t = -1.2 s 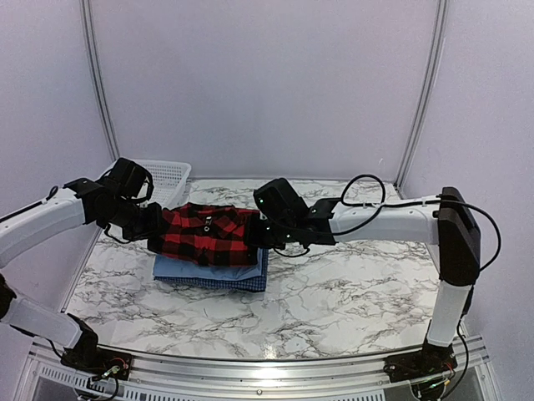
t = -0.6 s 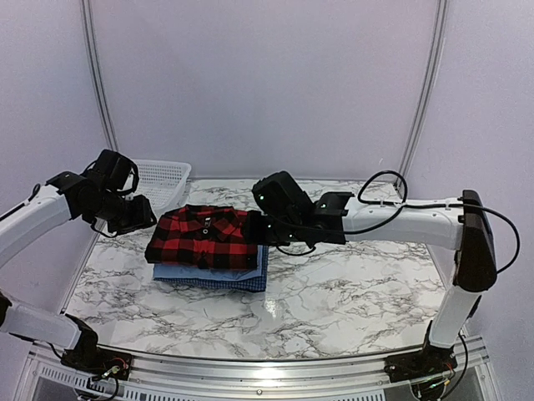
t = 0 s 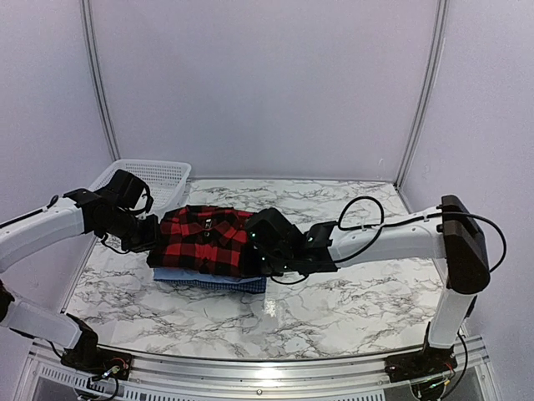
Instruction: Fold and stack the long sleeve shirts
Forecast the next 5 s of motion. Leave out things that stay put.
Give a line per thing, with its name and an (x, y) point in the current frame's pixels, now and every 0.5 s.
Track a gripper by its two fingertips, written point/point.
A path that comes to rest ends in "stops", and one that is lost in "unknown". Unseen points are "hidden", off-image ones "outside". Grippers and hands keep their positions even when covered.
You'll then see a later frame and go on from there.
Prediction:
red and black plaid shirt: (204, 241) (205, 241) (205, 241) (203, 239) (194, 238) (165, 245) (136, 254) (116, 264) (107, 268) stops
light blue folded shirt: (211, 250) (211, 250) (211, 250) (209, 248) (200, 247) (171, 255) (144, 265) (124, 274) (115, 278) stops
dark blue checked shirt: (214, 257) (214, 257) (214, 257) (212, 256) (203, 254) (175, 262) (148, 271) (130, 281) (121, 286) stops
robot's left gripper: (159, 245)/(165, 243) (151, 234)/(169, 228) (155, 216)/(183, 206) (158, 215)/(188, 206) (158, 214)/(187, 205) (157, 211)/(186, 201) (156, 201)/(186, 191) (151, 199)/(181, 190) (145, 199)/(176, 189) (139, 183)/(169, 172) (142, 187)/(172, 180)
robot's right gripper: (239, 264)/(243, 264) (246, 238)/(273, 243) (256, 231)/(279, 239) (246, 239)/(265, 249) (233, 238)/(244, 242) (202, 250)/(216, 251) (173, 254)/(186, 255) (145, 273)/(159, 275) (144, 274)/(164, 276) (170, 236)/(194, 237) (269, 184)/(298, 187)

